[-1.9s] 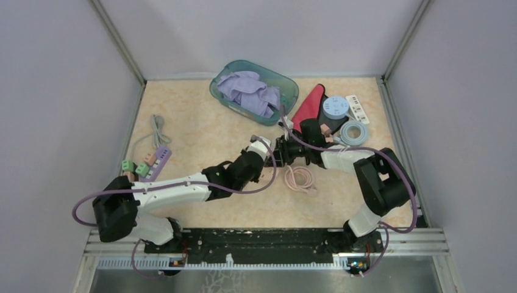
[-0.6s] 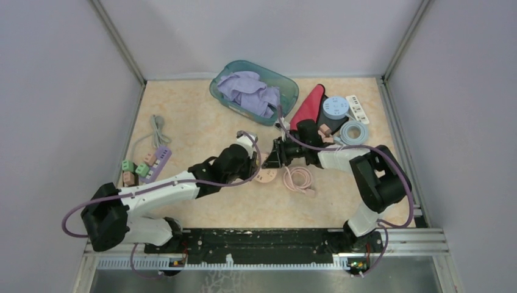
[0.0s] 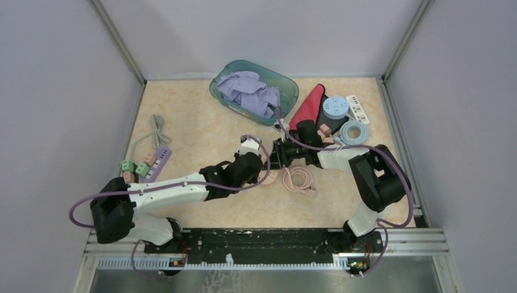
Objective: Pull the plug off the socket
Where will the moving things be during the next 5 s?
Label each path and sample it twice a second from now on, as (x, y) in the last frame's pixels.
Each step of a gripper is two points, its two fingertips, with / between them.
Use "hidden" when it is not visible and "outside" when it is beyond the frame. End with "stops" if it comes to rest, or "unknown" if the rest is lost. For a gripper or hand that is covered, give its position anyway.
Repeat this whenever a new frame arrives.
yellow plug: hidden hidden hidden hidden hidden hidden hidden hidden (258, 157) (257, 171) (258, 183)
robot's left gripper: (251, 166)/(257, 167) (250, 164)/(255, 166) (250, 166)/(257, 168) (247, 163)/(253, 165) (248, 164)/(254, 166) (244, 166)/(250, 167) (250, 164)/(256, 165) (247, 162)/(254, 163) (251, 159)/(257, 161) (246, 174)/(251, 176) (256, 181)/(259, 184)
robot's right gripper: (262, 168)/(264, 166) (262, 167)/(264, 165) (261, 169)/(263, 167) (259, 165)/(262, 164) (259, 166)/(261, 164) (257, 168)/(259, 166) (259, 165)/(262, 163) (259, 166)/(261, 165) (262, 167)/(265, 165) (257, 168)/(266, 166) (274, 153)/(282, 136)

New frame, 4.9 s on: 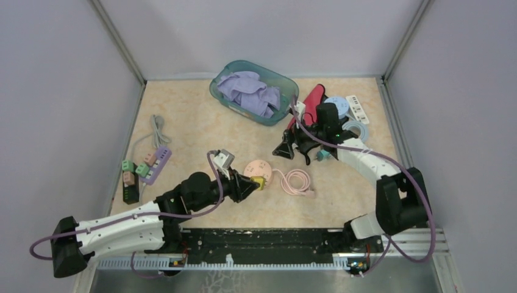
yellow plug: (258, 183) (259, 183) (261, 184) (262, 184) (263, 184) (289, 151) (317, 126) hidden hidden hidden hidden
robot's left gripper: (255, 181)/(259, 184) (256, 180)/(259, 185) (260, 182)/(262, 188) (262, 181)/(264, 187) (256, 172)/(265, 189) (247, 173)/(259, 184) (246, 175)/(259, 183) (245, 177)/(257, 184) (244, 178)/(256, 185) (244, 181)/(253, 186) (238, 178)/(254, 181)
robot's right gripper: (273, 152)/(282, 138) (282, 183)/(275, 159) (270, 191)/(264, 176) (267, 188)/(262, 177) (267, 186)/(265, 181) (289, 152)/(289, 148) (319, 128)/(323, 127) (335, 128)/(339, 128) (330, 126)/(342, 127) (315, 129)/(324, 124) (300, 150)/(304, 136)

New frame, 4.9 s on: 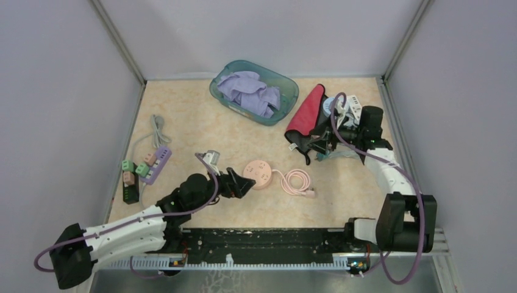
round pink socket: (258, 173) (257, 174) (257, 174) (257, 175) (257, 175) (248, 169) (215, 146) (195, 130) (184, 120) stops
robot's left gripper: (239, 178)/(254, 181) (241, 174)/(260, 182) (263, 163)/(276, 180) (283, 161)/(285, 173) (276, 168)/(278, 178) (274, 170)/(274, 170) (224, 129)/(224, 129) (192, 112)/(192, 112) (176, 103)/(194, 98) (177, 98)/(198, 97) (171, 135)/(192, 135)
robot's right gripper: (304, 144)/(308, 133) (291, 172)/(290, 153) (293, 168)/(294, 149) (306, 147)/(312, 131) (306, 147)/(311, 131) (306, 146)/(312, 131) (306, 145)/(312, 130) (307, 144)/(313, 128) (307, 144)/(312, 128) (306, 145)/(312, 129) (301, 151)/(305, 134)

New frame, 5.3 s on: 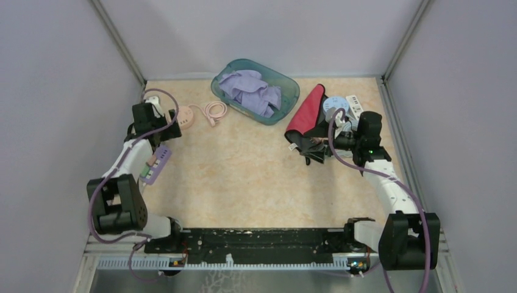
black power strip: hidden hidden hidden hidden hidden (137, 180) (140, 168) (162, 105) (216, 122) (241, 137) (251, 152)
green plug: hidden hidden hidden hidden hidden (137, 168) (140, 157) (158, 109) (205, 123) (229, 138) (238, 152)
pink plug: hidden hidden hidden hidden hidden (133, 179) (137, 168) (163, 113) (211, 131) (234, 146) (243, 159)
robot's left gripper: (157, 135)/(178, 130) (149, 144)/(165, 136) (155, 141)/(164, 136) (162, 139)/(163, 138) (165, 136)/(166, 136) (162, 131)/(164, 130) (150, 116)/(151, 115) (140, 82)/(142, 81) (196, 70)/(198, 71) (233, 102)/(234, 103) (239, 113)/(240, 114)

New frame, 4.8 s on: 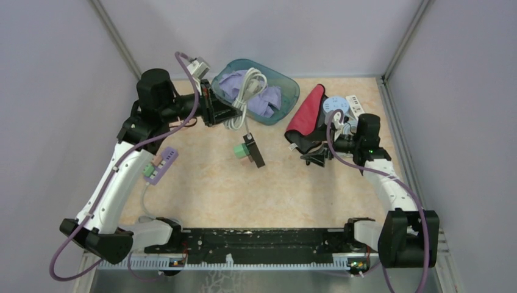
black power strip: (254, 151) (245, 154) (238, 157) (243, 156) (246, 157) stops
green plug: (241, 151) (233, 155) (226, 159) hidden hidden hidden (252, 144) stops
pink plug: (246, 158) (237, 162) (230, 165) hidden hidden hidden (242, 150) stops
robot's left gripper: (240, 110)/(241, 111) (234, 120)/(235, 121) (232, 123)/(234, 124) (260, 127)/(261, 128) (277, 145)/(278, 145) (277, 159)/(284, 163) (238, 149)/(255, 161) (215, 150)/(230, 149) (227, 155)/(236, 151) (235, 155)/(241, 151) (241, 151)/(243, 149)
robot's right gripper: (301, 155)/(304, 138) (301, 155)/(305, 137) (301, 155)/(305, 137) (303, 154)/(307, 136) (307, 150)/(313, 132) stops

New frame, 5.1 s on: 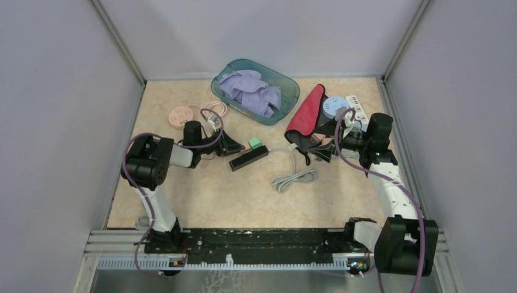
black power strip: (249, 158) (258, 168) (256, 175) (258, 179) (258, 180) (259, 180) (260, 188) stops
green plug: (254, 143) (267, 154) (267, 166) (270, 170) (270, 172) (270, 172) (272, 179) stops
pink plug: (244, 148) (256, 159) (256, 171) (258, 174) (258, 175) (258, 177) (261, 185) stops
robot's left gripper: (243, 149)/(244, 148) (253, 160)/(256, 162) (252, 171)/(256, 175) (254, 174)/(257, 179) (255, 175)/(258, 180) (252, 175)/(259, 188) (246, 171)/(257, 192) (258, 180)/(266, 196) (263, 185)/(266, 190) stops
robot's right gripper: (307, 148)/(312, 130) (307, 149)/(312, 131) (299, 162)/(301, 142) (282, 183)/(276, 162) (270, 179)/(265, 165) (268, 176)/(266, 171) (272, 185)/(269, 180) (272, 187)/(269, 182) stops

